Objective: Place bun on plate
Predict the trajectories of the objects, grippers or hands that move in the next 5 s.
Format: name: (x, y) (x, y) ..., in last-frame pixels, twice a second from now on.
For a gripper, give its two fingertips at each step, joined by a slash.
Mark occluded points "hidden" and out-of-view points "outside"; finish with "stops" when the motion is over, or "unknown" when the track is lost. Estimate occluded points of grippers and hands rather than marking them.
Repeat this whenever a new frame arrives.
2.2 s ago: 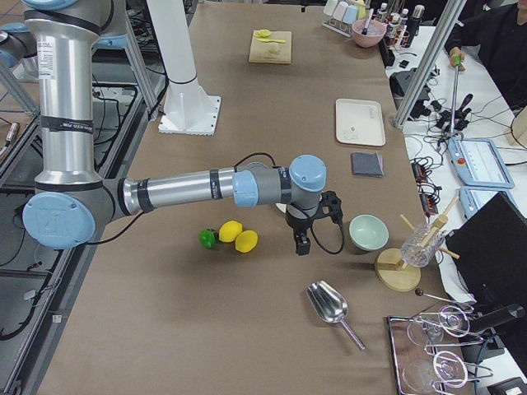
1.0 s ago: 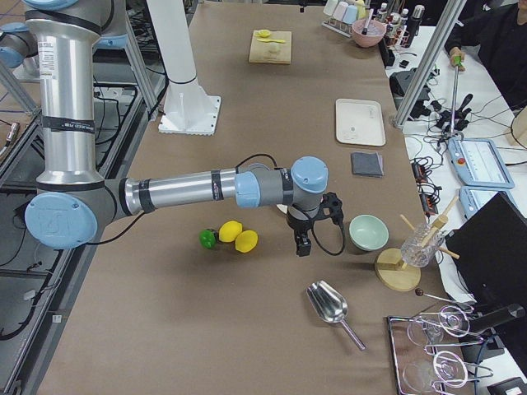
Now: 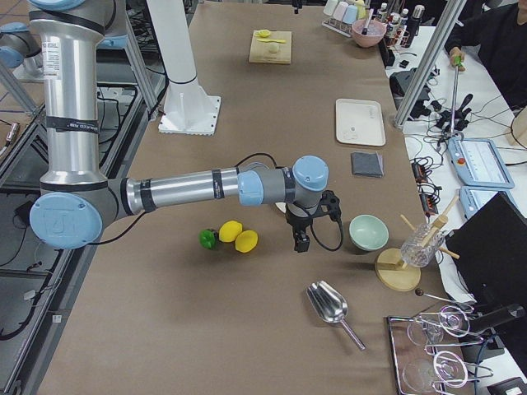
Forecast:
round cream plate: (297, 199) (297, 199) (297, 199) (297, 199) (297, 199) (296, 187) (295, 151) (288, 126) (274, 115) (270, 113) (270, 113)
robot's left gripper: (298, 8)/(295, 13) (297, 11)/(294, 16) (297, 12)/(295, 17) (298, 12)/(296, 17) (298, 12)/(296, 17) (295, 18)/(296, 23) (287, 30)/(288, 36) (276, 37)/(275, 44) (272, 42)/(271, 48) (272, 46)/(271, 50) (273, 48)/(272, 49)
robot's right gripper: (290, 223)/(298, 248) (298, 208)/(305, 232) (303, 208)/(307, 227) (299, 210)/(302, 225) (298, 216)/(299, 223) (303, 208)/(303, 209) (300, 170)/(300, 171) (284, 134)/(284, 135) (271, 126)/(270, 126) (267, 123)/(266, 128) (276, 115)/(272, 131)

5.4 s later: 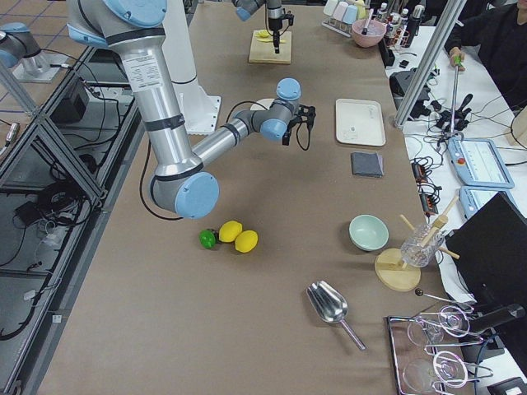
small pale bun: (277, 53) (284, 67) (280, 81) (275, 96) (269, 110) stops
robot's left gripper: (276, 52)/(276, 53) (284, 67)/(284, 68) (279, 92)/(279, 93) (272, 107)/(272, 110) (268, 111)/(268, 114) (267, 109)/(268, 115) (279, 81)/(280, 89) (303, 31)/(301, 42) (307, 4)/(302, 12) outside/(297, 1) outside
robot's right gripper: (288, 125)/(286, 144) (298, 164)/(299, 185) (302, 184)/(305, 206) (302, 189)/(305, 210) (302, 189)/(305, 210) (302, 188)/(305, 210) (301, 190)/(304, 212) (303, 199)/(306, 222) (302, 209)/(305, 234) (297, 219)/(300, 244) (296, 220)/(300, 245)

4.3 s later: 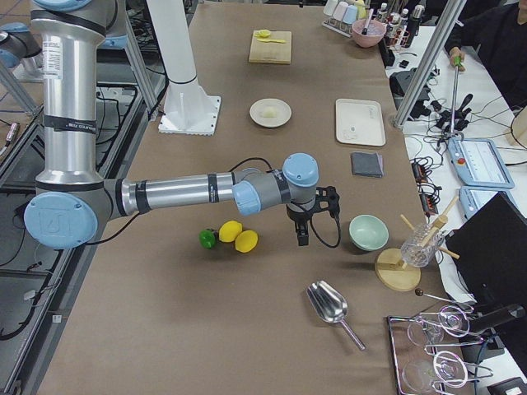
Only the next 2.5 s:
robot's right gripper: (298, 216)/(302, 241) (296, 219)/(300, 244) (296, 220)/(299, 246) stops

